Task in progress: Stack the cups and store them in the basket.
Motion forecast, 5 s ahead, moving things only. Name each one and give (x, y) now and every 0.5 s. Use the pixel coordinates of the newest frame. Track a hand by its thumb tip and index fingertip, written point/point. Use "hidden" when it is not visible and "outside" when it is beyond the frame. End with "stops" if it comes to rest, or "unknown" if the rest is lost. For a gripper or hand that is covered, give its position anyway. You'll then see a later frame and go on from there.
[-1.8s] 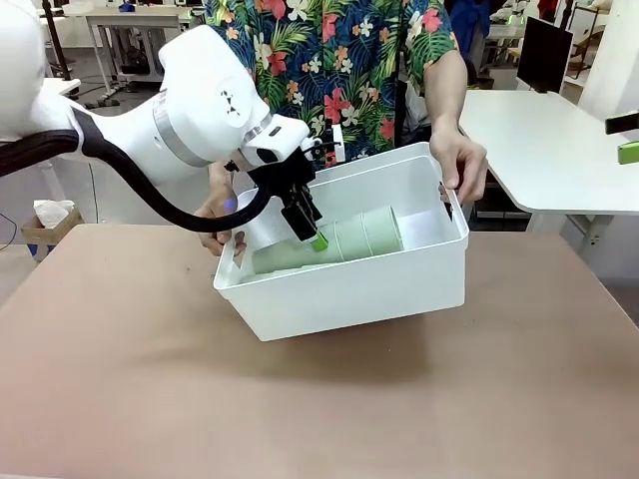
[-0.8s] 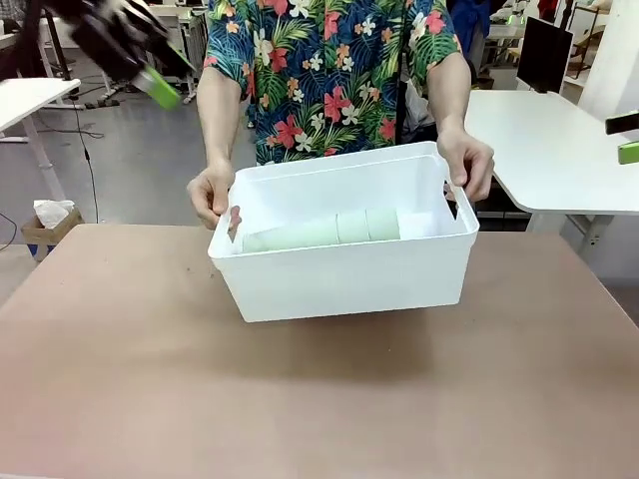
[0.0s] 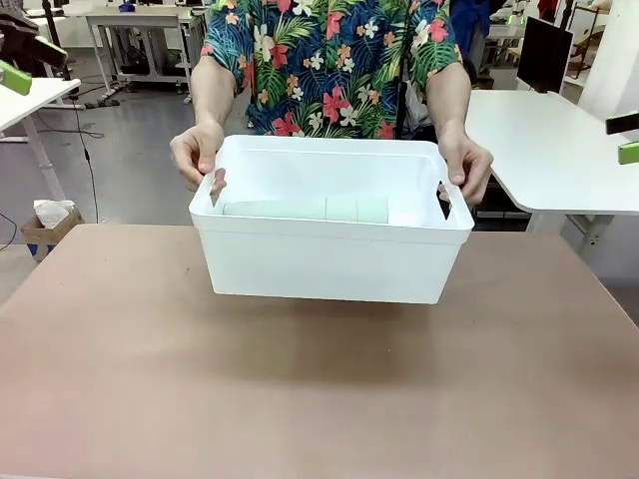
white plastic basket: (332, 218) (335, 218) (336, 219) (336, 207) (333, 180) (319, 164) (324, 154) (341, 145) (370, 138) (410, 122) (455, 102)
stack of pale green cups: (307, 216) (309, 216) (310, 217) (312, 205) hidden hidden (313, 139) (325, 134) (356, 129) (401, 113) hidden
hand on the left: (206, 170)/(203, 185) (208, 172)/(205, 186) (210, 173)/(207, 188) (212, 160)/(209, 175) (220, 136)/(216, 149) (226, 127)/(222, 137) (233, 121)/(233, 132) (266, 120)/(269, 131) (326, 124)/(330, 135) (387, 109)/(391, 120) (452, 91)/(455, 100)
hand on the right: (456, 181)/(464, 197) (458, 179)/(466, 195) (459, 179)/(467, 195) (458, 166)/(466, 181) (442, 137)/(451, 150) (415, 124)/(423, 137) (401, 115)/(410, 126) (402, 101)/(411, 108) (413, 89)/(420, 95) (440, 74)/(448, 80) (468, 59)/(478, 63)

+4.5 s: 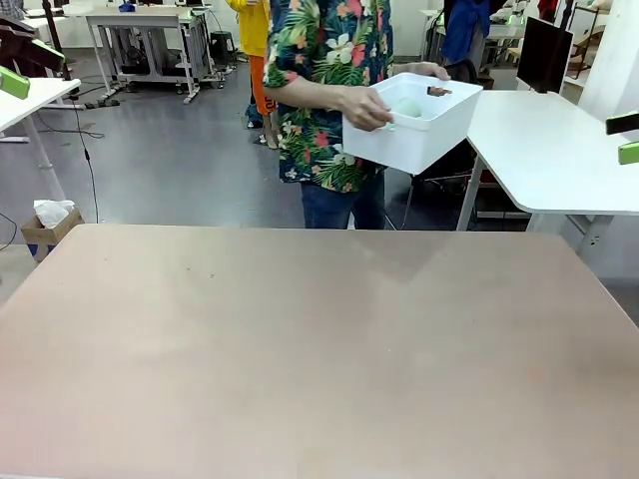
white plastic basket: (410, 122) (455, 102) (484, 85) (500, 87) (520, 89) (541, 93) (552, 105) (552, 115) stops
hand on the left: (387, 109)/(391, 120) (452, 91)/(455, 100) (494, 73)/(497, 82) (519, 73)/(521, 83) (545, 76)/(547, 85) (573, 79)/(576, 87) (585, 93)/(589, 101) (585, 102)/(589, 111) (585, 106)/(589, 118) (556, 125)/(555, 136) (444, 181)/(436, 190)
hand on the right: (440, 74)/(448, 80) (468, 59)/(478, 63) (480, 46)/(489, 49) (485, 48)/(493, 51) (497, 51)/(507, 53) (517, 55)/(527, 57) (528, 65)/(539, 69) (528, 76)/(538, 80) (526, 78)/(537, 82) (512, 79)/(522, 81) outside

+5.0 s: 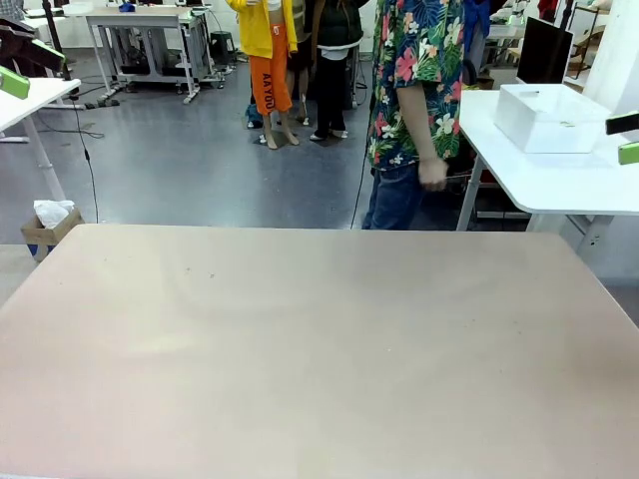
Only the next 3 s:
hand on the left: (444, 181)/(436, 190) (418, 183)/(412, 192) (416, 178)/(409, 189) (410, 175)/(403, 186) (418, 180)/(411, 191) (416, 177)/(409, 187) (414, 176)/(407, 186)

